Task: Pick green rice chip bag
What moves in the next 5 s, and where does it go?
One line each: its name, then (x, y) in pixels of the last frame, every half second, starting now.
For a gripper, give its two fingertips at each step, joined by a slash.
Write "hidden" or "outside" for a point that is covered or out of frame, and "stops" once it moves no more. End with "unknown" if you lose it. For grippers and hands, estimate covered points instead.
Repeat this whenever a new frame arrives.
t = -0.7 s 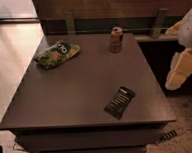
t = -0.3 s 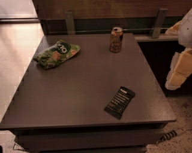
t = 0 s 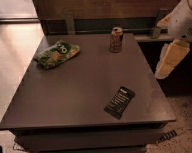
robot gripper: (160, 77)/(158, 25) (131, 66)/(127, 18) (107, 62)/(101, 18) (89, 59)/(83, 18) (83, 56)/(79, 16) (75, 57)/(70, 21) (67, 58)/(61, 26) (60, 61)/(53, 31) (53, 67)/(46, 36) (50, 69)/(46, 47) (49, 67)/(46, 50)

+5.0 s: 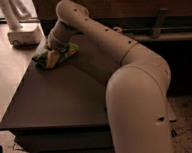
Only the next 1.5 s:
green rice chip bag: (55, 55) (55, 55) (53, 50) (50, 42)
robot gripper: (49, 67)/(46, 50) (49, 67)/(46, 50) (47, 62)/(44, 45) (45, 54)/(41, 37)

